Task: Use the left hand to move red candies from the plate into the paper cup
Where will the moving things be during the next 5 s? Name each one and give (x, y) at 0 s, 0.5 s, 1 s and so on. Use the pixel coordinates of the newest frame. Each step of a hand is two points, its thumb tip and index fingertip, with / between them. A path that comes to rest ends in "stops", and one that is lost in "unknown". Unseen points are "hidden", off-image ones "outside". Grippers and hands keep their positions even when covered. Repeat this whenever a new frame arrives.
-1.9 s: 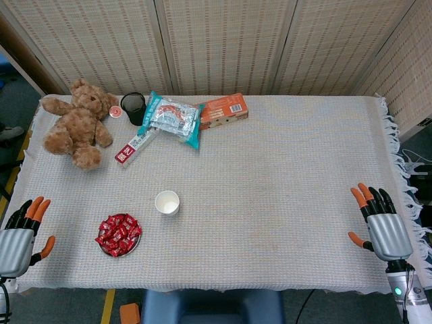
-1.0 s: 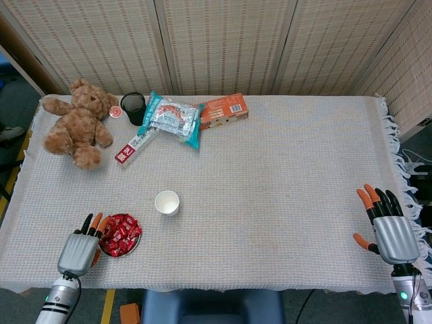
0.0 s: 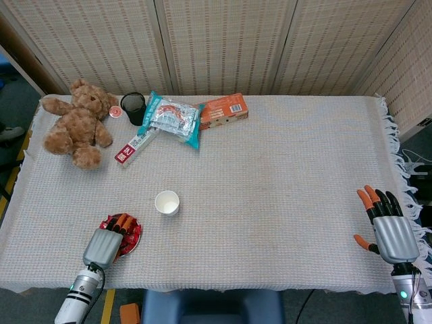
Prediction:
red wrapped candy: (124, 234) (124, 234) (125, 235) (126, 236) (125, 235) (127, 219) (147, 203) (159, 200) (173, 207) stops
left robot hand: (121, 248)/(132, 217) (123, 247)/(132, 224) (125, 246)/(129, 230) (125, 244)/(126, 232) (124, 241)/(125, 230) (125, 224)/(126, 213) (147, 206)/(149, 194) (159, 202)/(162, 190) (163, 202)/(169, 187) (137, 239)/(149, 208) (131, 252)/(143, 220)
right robot hand: (355, 236)/(358, 190) (356, 236)/(358, 191) (356, 237)/(358, 192) (356, 238)/(358, 193) (357, 238)/(359, 193) (358, 237)/(360, 192) (358, 236)/(360, 191) (359, 236)/(362, 190) (358, 237)/(362, 192) (357, 238)/(359, 192) (351, 240)/(351, 195)

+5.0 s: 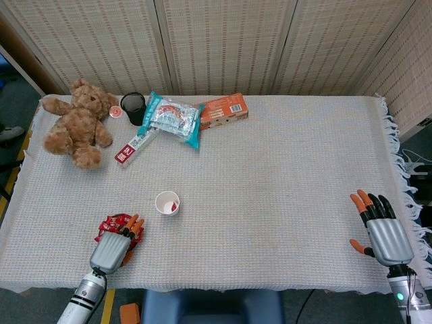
red wrapped candy: (128, 224) (128, 229) (126, 237) (126, 238) (125, 237) (125, 232) (134, 217) (167, 202) (165, 209) stops
left robot hand: (131, 252)/(143, 220) (128, 248)/(136, 223) (127, 246)/(129, 231) (126, 245)/(127, 234) (125, 244)/(126, 232) (128, 236)/(128, 224) (141, 217)/(140, 206) (171, 203)/(173, 192) (171, 202)/(180, 184) (136, 228)/(144, 201) (109, 248)/(118, 215)

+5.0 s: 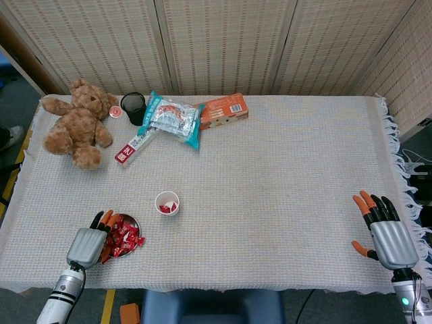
left robot hand: (109, 248)/(118, 215) (113, 246)/(122, 219) (114, 244)/(119, 227) (114, 243)/(118, 229) (114, 242)/(117, 230) (120, 231)/(122, 220) (136, 216)/(139, 205) (164, 203)/(167, 190) (176, 202)/(180, 189) (176, 202)/(180, 189) (173, 204)/(180, 189)
right robot hand: (353, 242)/(354, 196) (354, 242)/(354, 196) (354, 242)/(355, 196) (354, 242)/(355, 196) (354, 242)/(355, 196) (355, 241)/(356, 196) (356, 240)/(357, 195) (358, 239)/(360, 194) (360, 239)/(364, 193) stops

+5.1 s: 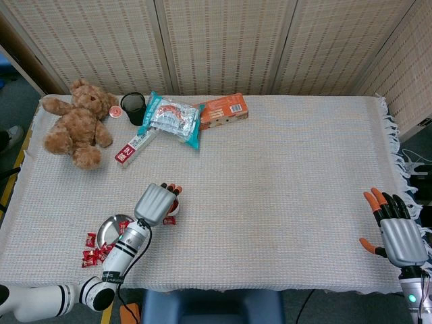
left robot hand: (173, 204)/(181, 188) (149, 217)/(163, 187) (95, 248)/(101, 217) (83, 267)/(88, 232) (90, 265)/(94, 230) (90, 262)/(94, 229) (91, 260)/(92, 240) (91, 260)/(92, 242) stops
right robot hand: (360, 239)/(365, 192) (360, 240)/(363, 194) (354, 243)/(355, 197) (352, 244)/(352, 198) stops

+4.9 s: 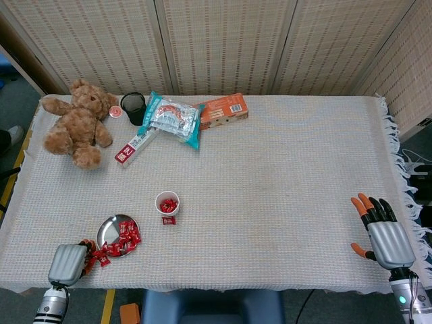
red wrapped candy: (96, 254) (95, 254) (110, 242) (143, 208) (165, 202) (168, 203) (168, 206) (168, 208) (181, 215) (182, 221) (182, 221)
left robot hand: (93, 259)/(94, 244) (95, 259)/(95, 243) (110, 245)/(111, 228) (145, 211)/(146, 197) (165, 204)/(169, 189) (167, 205)/(172, 190) (168, 206)/(178, 185) (167, 206)/(181, 180) (161, 205)/(175, 176) (163, 204)/(178, 174) (169, 242)/(190, 227)
right robot hand: (352, 244)/(352, 198) (352, 244)/(352, 198) (353, 244)/(353, 198) (355, 242)/(357, 196) (358, 241)/(360, 195) (358, 241)/(360, 195) (358, 241)/(361, 195) (358, 241)/(361, 195) (358, 241)/(361, 195) (358, 241)/(360, 195) (354, 245)/(355, 199)

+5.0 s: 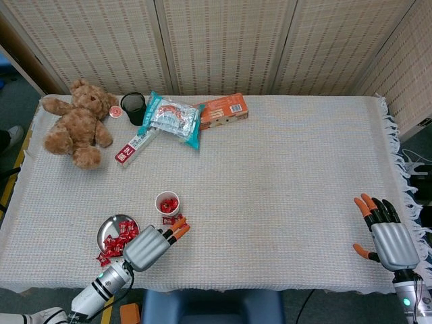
red wrapped candy: (169, 221) (169, 221) hidden hidden hidden hidden hidden hidden hidden (160, 227) (160, 227)
red wrapped candy: (182, 221) (182, 221) (182, 221) (182, 222) (180, 225) (177, 232) (173, 234) (173, 234) (171, 225) (166, 196) (166, 199)
left robot hand: (169, 242)/(190, 227) (169, 238)/(184, 222) (173, 234)/(188, 217) (170, 230)/(184, 214) (171, 232)/(184, 219) (171, 234)/(180, 223) (170, 234)/(177, 225) (170, 234)/(176, 227) (166, 225)/(169, 216) (158, 198)/(163, 185) (160, 208)/(169, 192)

